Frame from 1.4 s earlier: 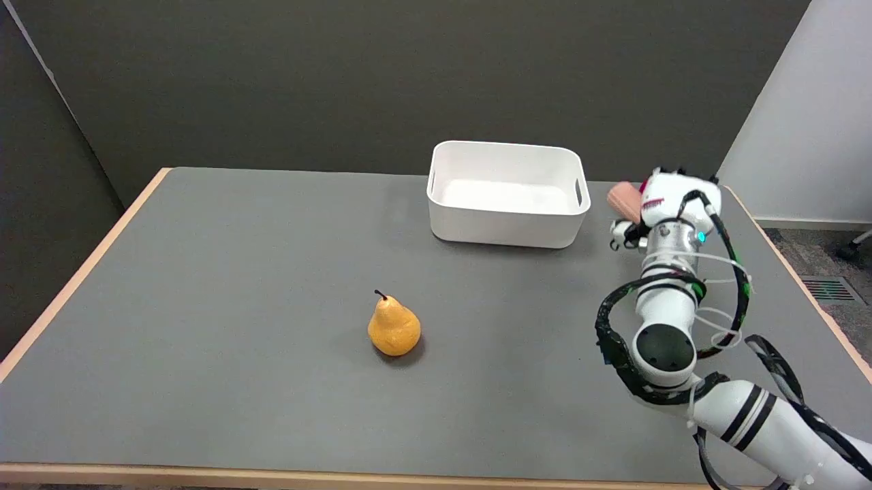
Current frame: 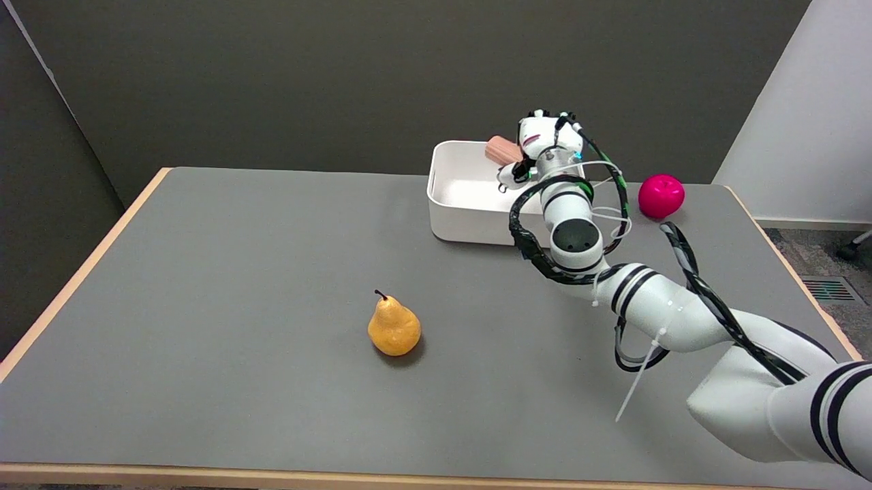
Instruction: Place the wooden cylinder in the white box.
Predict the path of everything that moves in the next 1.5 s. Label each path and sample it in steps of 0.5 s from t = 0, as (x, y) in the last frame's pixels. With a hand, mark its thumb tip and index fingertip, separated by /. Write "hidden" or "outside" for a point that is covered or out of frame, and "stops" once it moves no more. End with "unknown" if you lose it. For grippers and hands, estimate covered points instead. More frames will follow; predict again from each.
wooden cylinder: (510, 154) (504, 156) (498, 174) (496, 199)
white five-fingered robot hand: (501, 182)/(523, 140) (492, 185)/(513, 143) (480, 182)/(505, 133) (471, 174)/(503, 116)

